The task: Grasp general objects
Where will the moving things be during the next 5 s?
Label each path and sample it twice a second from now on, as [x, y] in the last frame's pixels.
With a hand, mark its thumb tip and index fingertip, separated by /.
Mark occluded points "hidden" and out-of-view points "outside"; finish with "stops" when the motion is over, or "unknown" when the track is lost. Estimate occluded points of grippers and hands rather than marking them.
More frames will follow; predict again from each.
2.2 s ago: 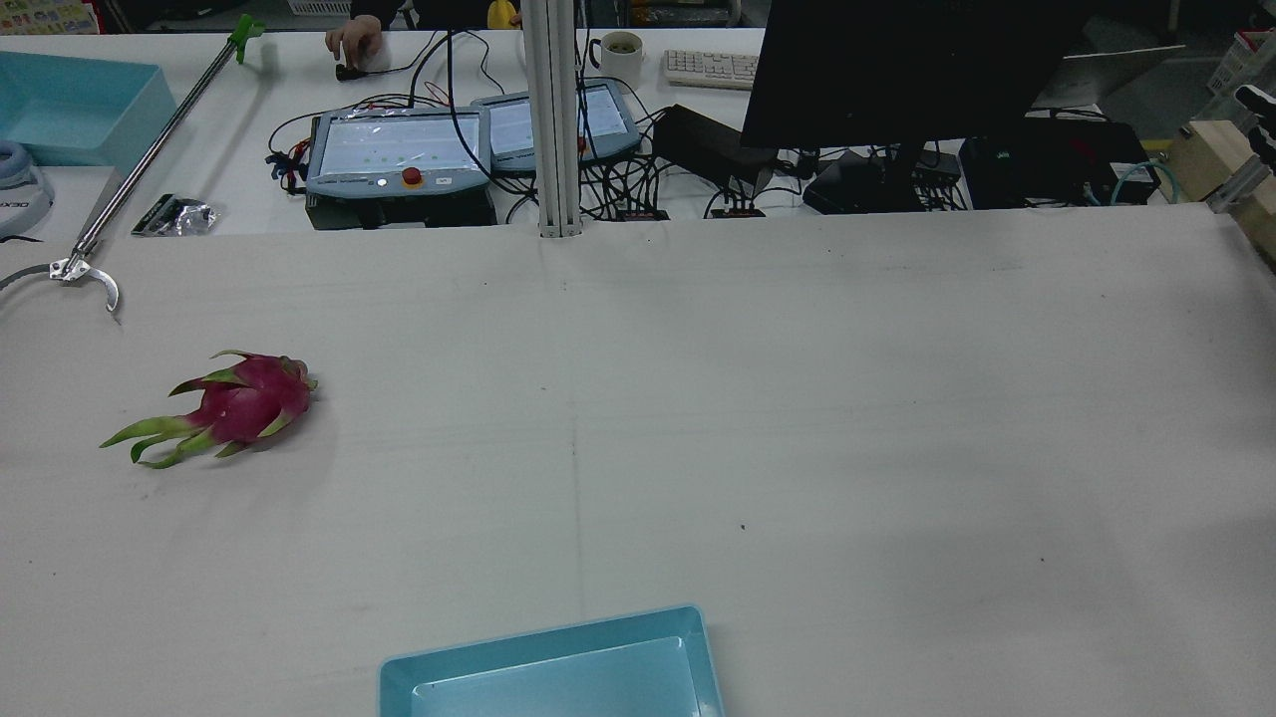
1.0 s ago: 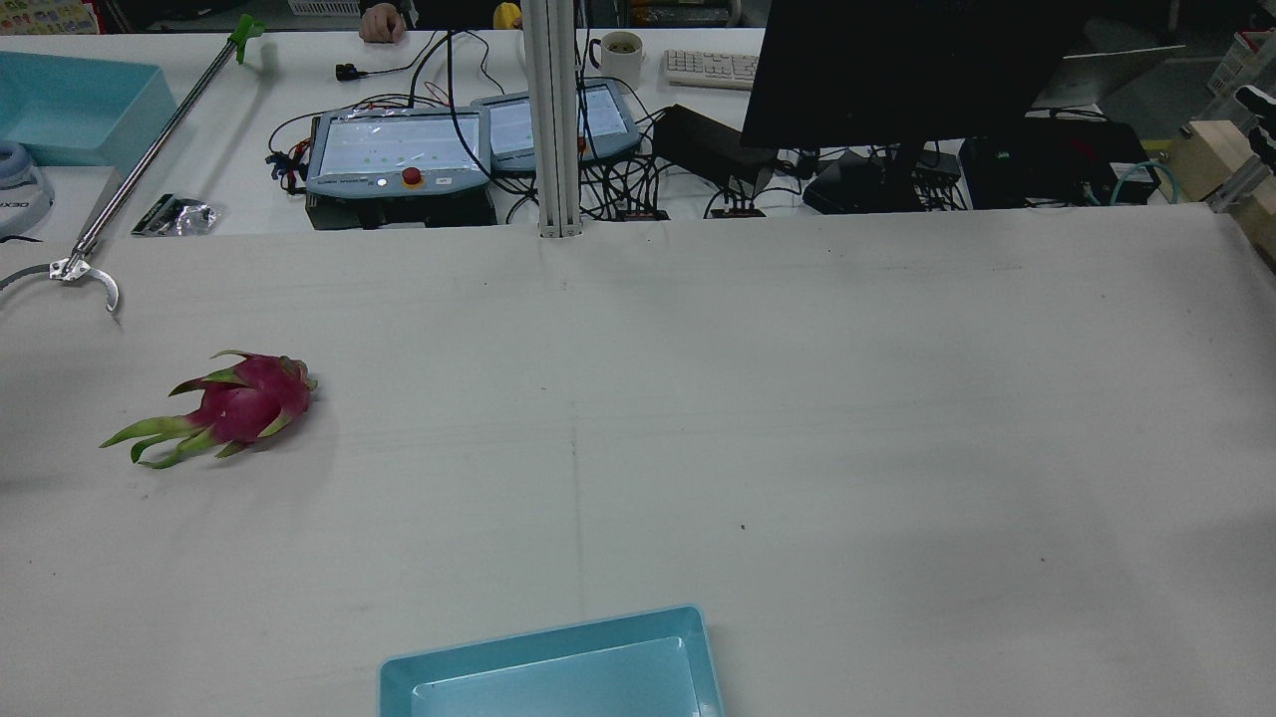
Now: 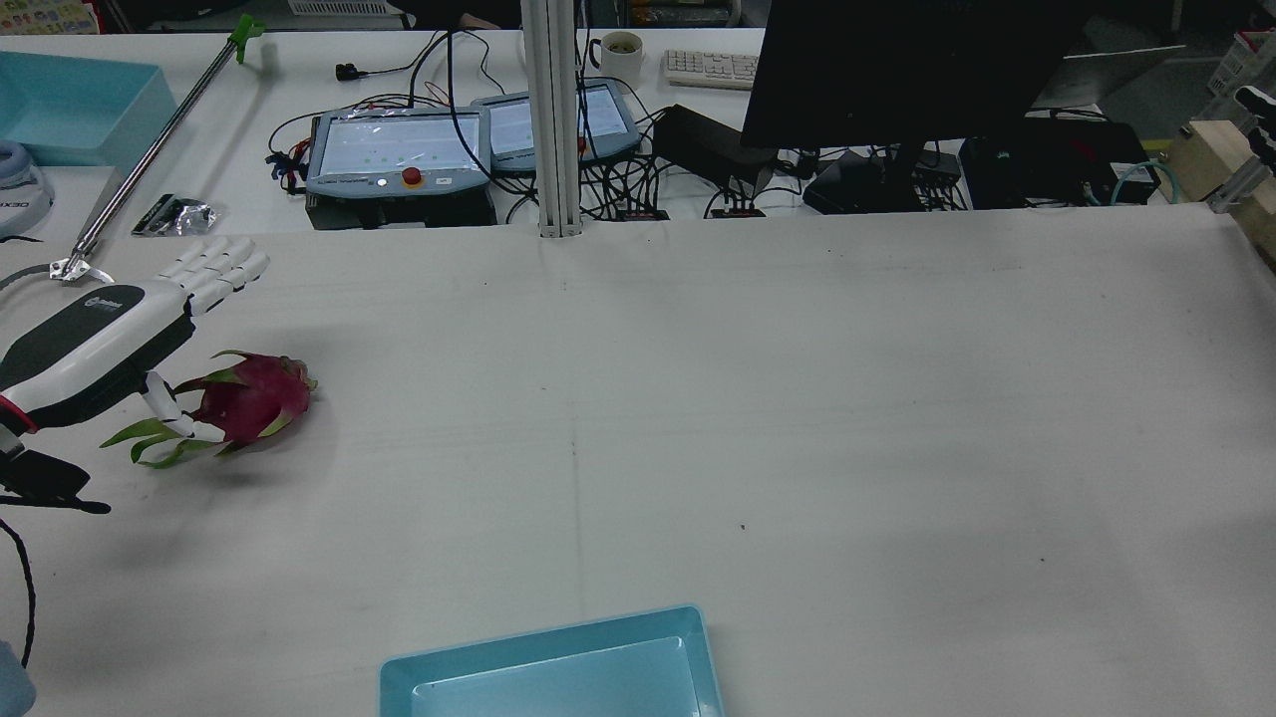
pink dragon fruit: [239, 404] [239, 404] [239, 404] [239, 404] [239, 404] [242, 404] [246, 404] [247, 404] [245, 412] [242, 422] [255, 425]
white five-fingered robot hand: [219, 436]/[267, 259] [257, 458]/[301, 293] [227, 453]/[267, 293] [223, 450]/[268, 287] [210, 453]/[288, 293] [231, 467]/[315, 317] [272, 476]/[328, 329] [268, 471]/[319, 317] [258, 472]/[309, 336] [248, 475]/[299, 363] [257, 477]/[306, 377]

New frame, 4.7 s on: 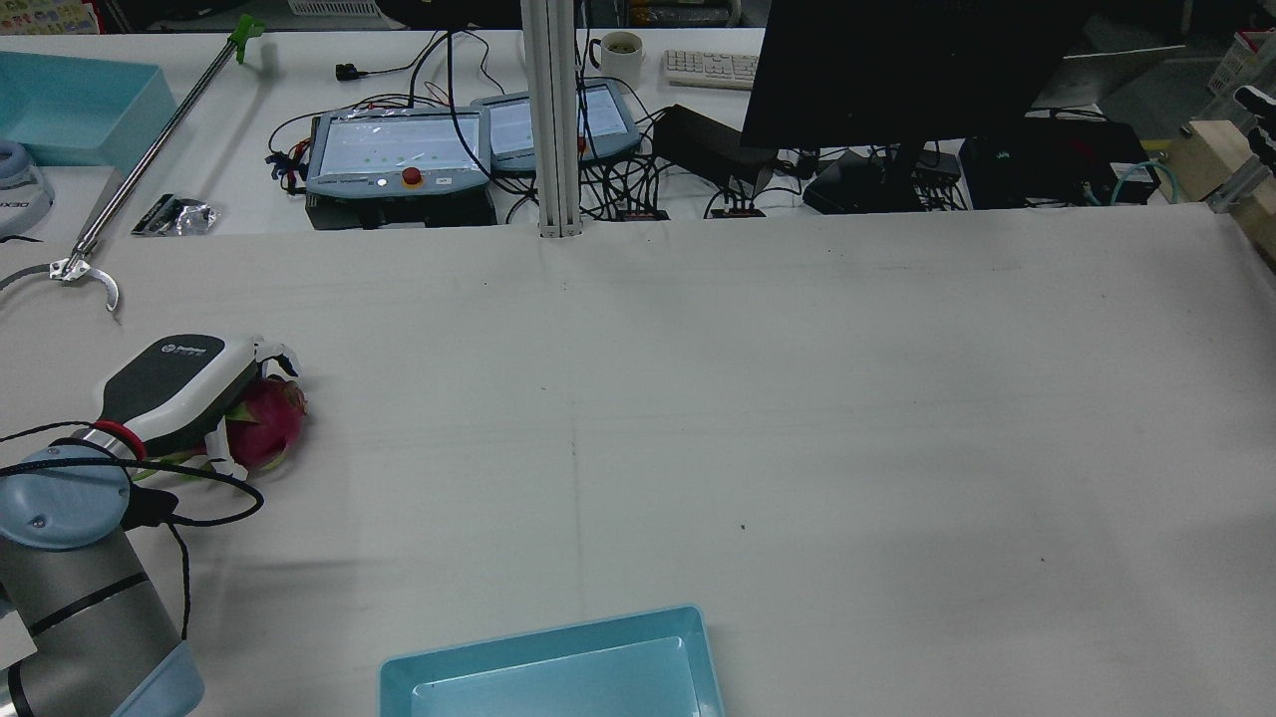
pink dragon fruit: [241, 426] [266, 425] [362, 409] [465, 417] [522, 476] [563, 551] [602, 623] [592, 660] [580, 672] [568, 684] [557, 696]
white five-fingered robot hand: [243, 476]/[295, 374] [268, 478]/[315, 379] [369, 460]/[413, 368] [472, 469]/[523, 382] [522, 530]/[585, 445] [555, 607]/[631, 523] [585, 683]/[674, 600] [563, 714]/[672, 642] [524, 674]/[664, 574] [485, 634]/[656, 506] [446, 594]/[648, 438]

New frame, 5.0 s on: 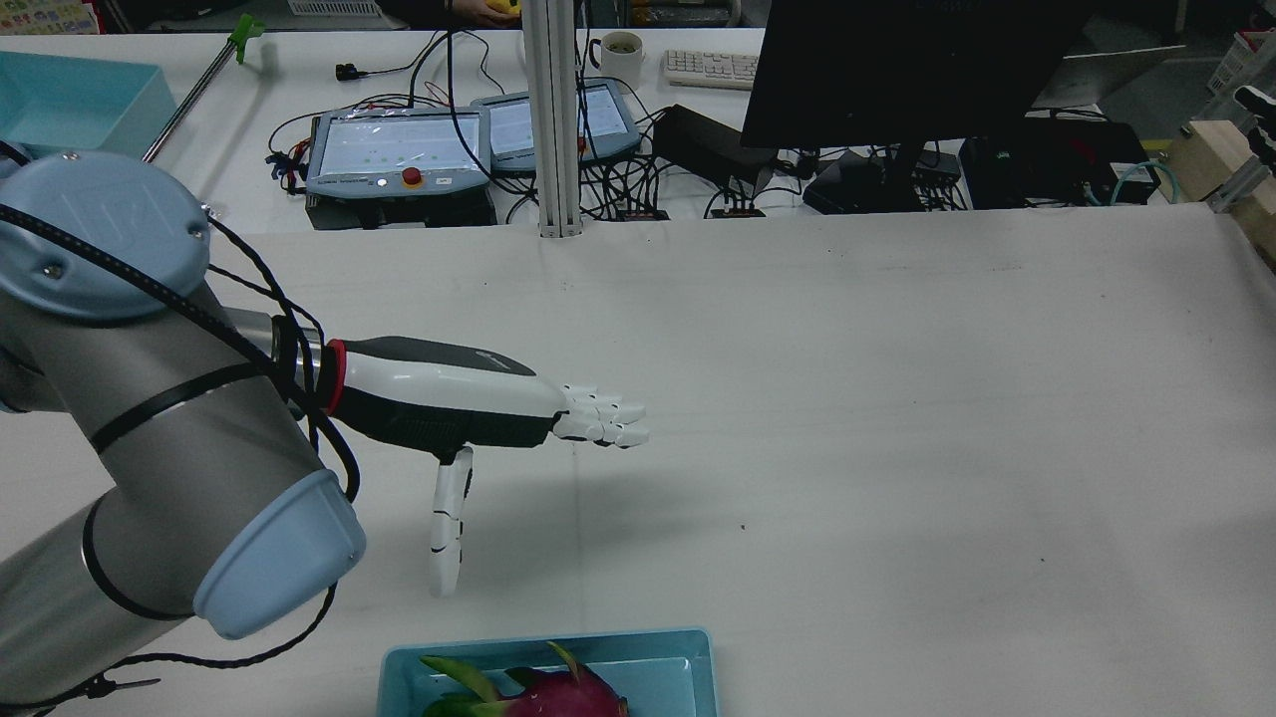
metal reacher tool with green handle: [140, 171] [140, 171] [140, 170] [168, 161] [346, 209] [405, 306] [368, 327] [409, 374] [415, 354] [403, 374] [320, 263]
yellow push-button box: [502, 6] [464, 44] [463, 66] stops
white five-fingered robot hand: [445, 592]/[648, 434] [430, 391]/[592, 232] [387, 287]/[484, 127] [280, 226]/[323, 99] [106, 219]/[120, 87] [34, 239]/[25, 93] [24, 228]/[21, 90] [4, 225]/[10, 83] [0, 221]/[6, 76] [0, 219]/[4, 74] outside
human hand: [502, 6]/[512, 16] [471, 24]/[451, 52] outside [269, 14]/[255, 36] outside [371, 32]/[351, 52] outside outside [267, 10]/[245, 28] [285, 22]/[255, 61] outside

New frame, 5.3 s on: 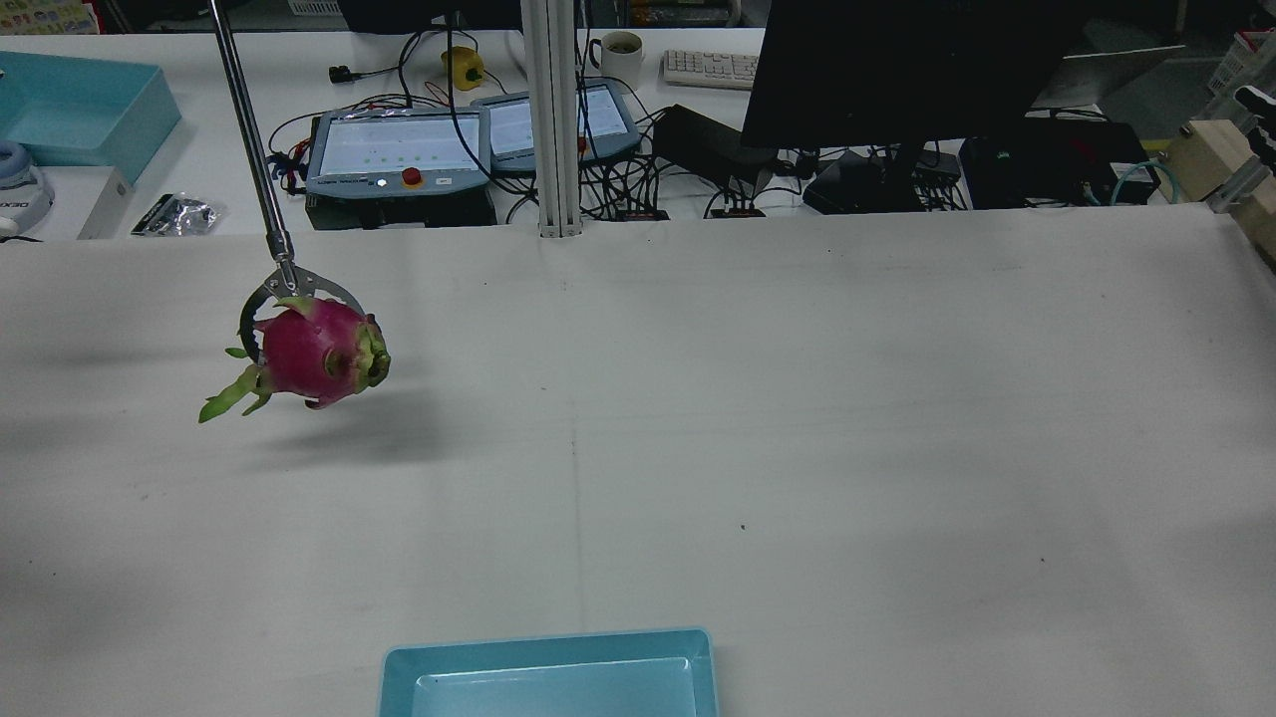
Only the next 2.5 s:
pink dragon fruit: [311, 354] [281, 428] [286, 472] stops
metal reacher tool with green handle: [263, 187] [221, 217] [175, 234] hidden hidden hidden

